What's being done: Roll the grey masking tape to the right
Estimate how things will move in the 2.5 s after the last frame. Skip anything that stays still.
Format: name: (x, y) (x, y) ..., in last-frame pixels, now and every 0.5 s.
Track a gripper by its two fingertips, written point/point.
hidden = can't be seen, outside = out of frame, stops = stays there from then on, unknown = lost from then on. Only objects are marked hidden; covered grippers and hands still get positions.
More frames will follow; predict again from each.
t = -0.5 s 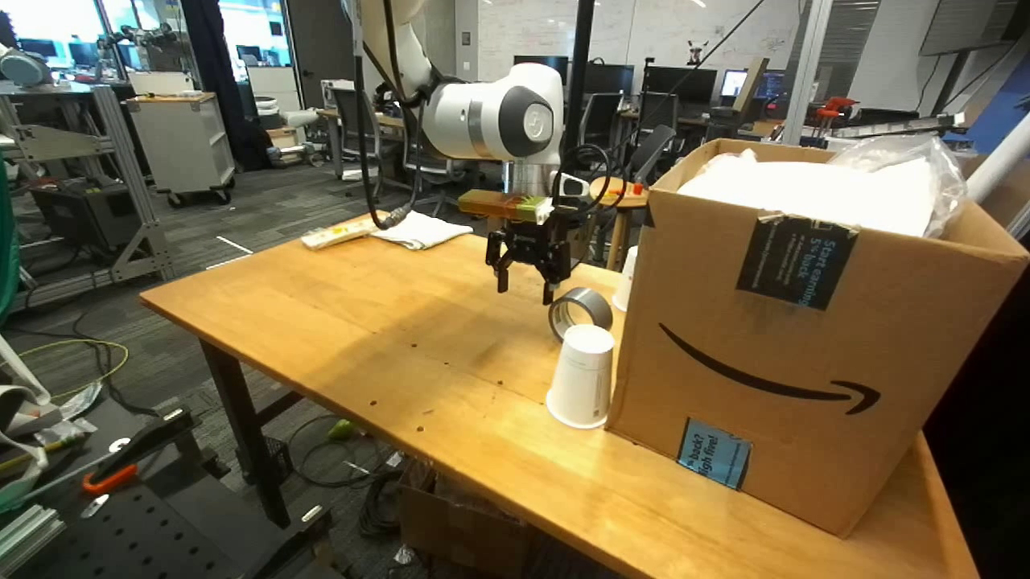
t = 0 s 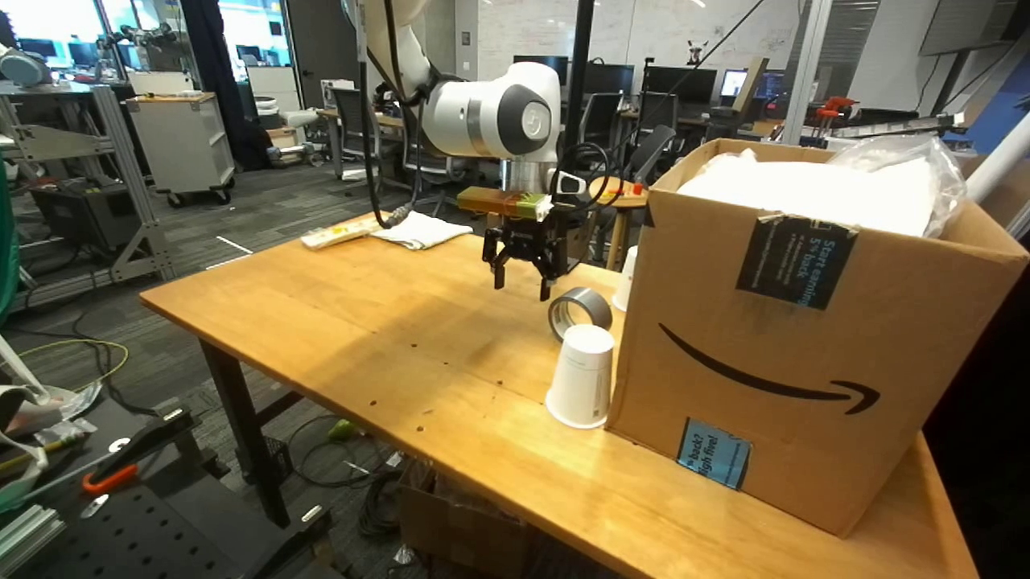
gripper: (544, 301)/(501, 291) (545, 295)/(501, 286) (564, 302)/(520, 292) (588, 306)/(543, 294) (542, 291)/(499, 281) (505, 273)/(465, 262)

